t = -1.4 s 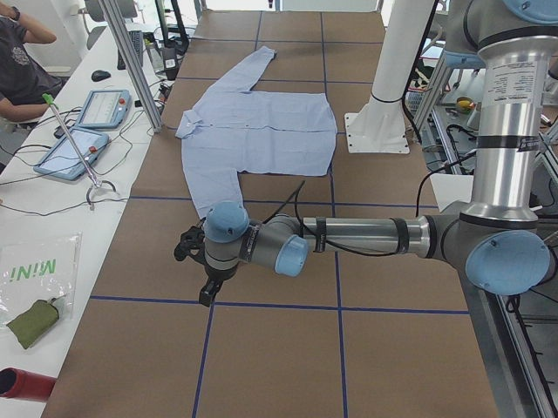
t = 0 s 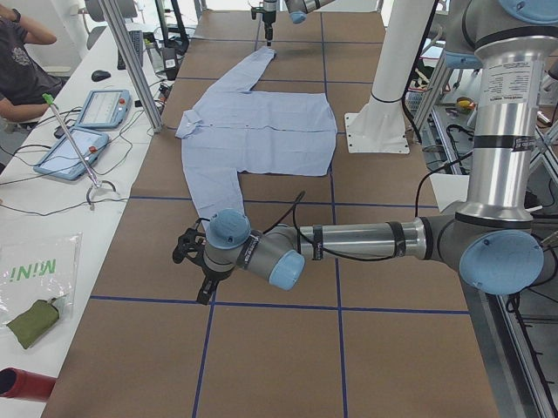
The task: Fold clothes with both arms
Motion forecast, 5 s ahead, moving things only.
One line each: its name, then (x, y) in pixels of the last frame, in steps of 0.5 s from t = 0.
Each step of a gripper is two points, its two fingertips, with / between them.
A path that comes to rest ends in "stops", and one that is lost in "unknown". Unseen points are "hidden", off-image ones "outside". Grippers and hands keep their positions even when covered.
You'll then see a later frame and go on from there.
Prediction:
robot's right gripper: (269, 45)/(267, 39) (268, 48)/(264, 41) (266, 47)/(263, 41) (263, 48)/(261, 42) (264, 49)/(262, 44) (266, 50)/(264, 45) (266, 50)/(265, 48) (263, 48)/(263, 47) (262, 46)/(262, 46) (261, 46)/(261, 46) (254, 44)/(254, 44)

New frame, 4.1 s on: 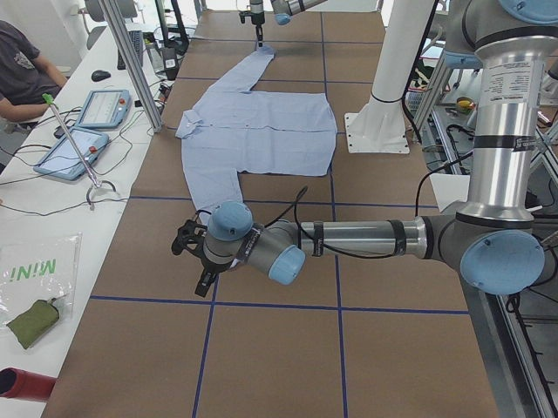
robot's left gripper: (204, 289)/(218, 261) (203, 288)/(218, 260) (203, 286)/(218, 258) (203, 282)/(218, 254) (204, 283)/(219, 255) (205, 285)/(220, 257) (206, 286)/(220, 258) (208, 288)/(222, 260) (208, 289)/(223, 261) (208, 288)/(222, 260) (217, 277)/(225, 249)
robot's right gripper: (261, 46)/(261, 46) (261, 46)/(261, 46) (251, 44)/(251, 44) (237, 51)/(237, 51) (222, 67)/(222, 67) (218, 84)/(218, 84) (225, 104)/(225, 104) (231, 114)/(231, 114) (228, 121)/(228, 120) (228, 125)/(227, 117) (234, 114)/(235, 105)

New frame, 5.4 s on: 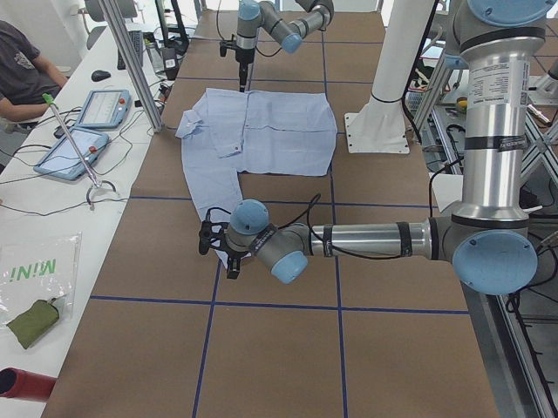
light blue shirt: (247, 147) (247, 147) (247, 147) (247, 147) (247, 147) (247, 147) (247, 145) (249, 141) (252, 135) (255, 130) (256, 131)
robot's left gripper: (230, 271)/(233, 243) (239, 266)/(236, 241) (243, 265)/(239, 243) (243, 263)/(240, 249) (240, 260)/(239, 252) (240, 256)/(240, 256) (239, 233)/(239, 233) (223, 168)/(223, 168) (213, 103)/(213, 103) (224, 66)/(224, 66) (234, 76)/(234, 75)
robot's right gripper: (243, 91)/(243, 81) (253, 72)/(252, 62) (254, 70)/(253, 60) (254, 70)/(253, 60) (254, 70)/(253, 60) (254, 70)/(253, 60) (257, 67)/(256, 57) (264, 57)/(262, 47) (270, 48)/(268, 39) stops

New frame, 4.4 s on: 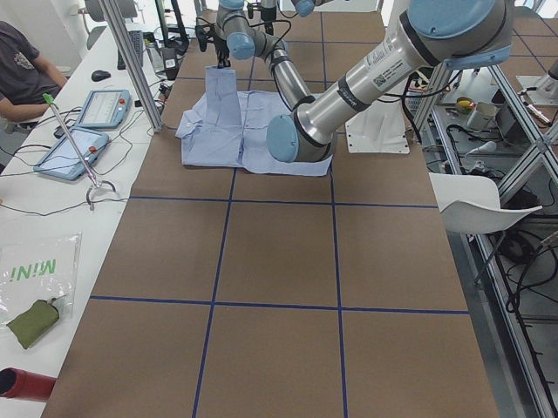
robot's left gripper: (220, 68)/(220, 68) (233, 72)/(233, 72) (251, 89)/(251, 89) (273, 92)/(271, 83) (271, 107)/(268, 89) (278, 127)/(279, 108) (283, 128)/(284, 109) stops
robot's right gripper: (270, 47)/(268, 37) (270, 46)/(268, 37) (270, 47)/(268, 38) (270, 49)/(269, 40) (273, 60)/(272, 52) (285, 78)/(286, 70) (303, 93)/(305, 84) (314, 96)/(315, 86) (317, 97)/(318, 87) stops

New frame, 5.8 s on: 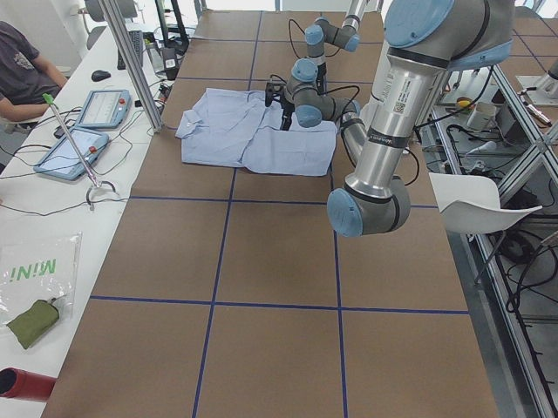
robot's left gripper: (282, 129)/(283, 110) (282, 129)/(283, 110) (281, 129)/(283, 110) (281, 129)/(282, 110) (281, 132)/(282, 113) (288, 148)/(288, 129) (305, 165)/(302, 148) (314, 175)/(310, 159) (316, 177)/(313, 164) (316, 176)/(314, 168) (316, 176)/(315, 169)

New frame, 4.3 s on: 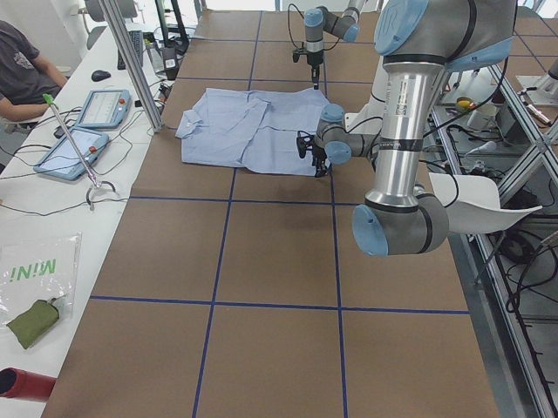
light blue shirt: (256, 132) (256, 132) (256, 132) (256, 132) (256, 131) (258, 129) (262, 129) (270, 130) (273, 132) (267, 134) (261, 136)
robot's left gripper: (317, 177)/(314, 166) (316, 176)/(315, 169) (316, 176)/(315, 169) (316, 174)/(316, 170) (316, 172)/(316, 172) (319, 168)/(318, 168) (324, 163)/(324, 162) (338, 155)/(338, 155) (346, 153)/(346, 153) (333, 146)/(333, 146) (300, 146)/(300, 146)
robot's right gripper: (317, 89)/(317, 89) (317, 89)/(317, 89) (317, 89)/(317, 89) (317, 89)/(317, 89) (317, 89)/(317, 89) (318, 87)/(318, 87) (321, 82)/(321, 81) (322, 74)/(322, 73) (321, 66)/(321, 66) (318, 66)/(318, 66) (300, 66)/(300, 66)

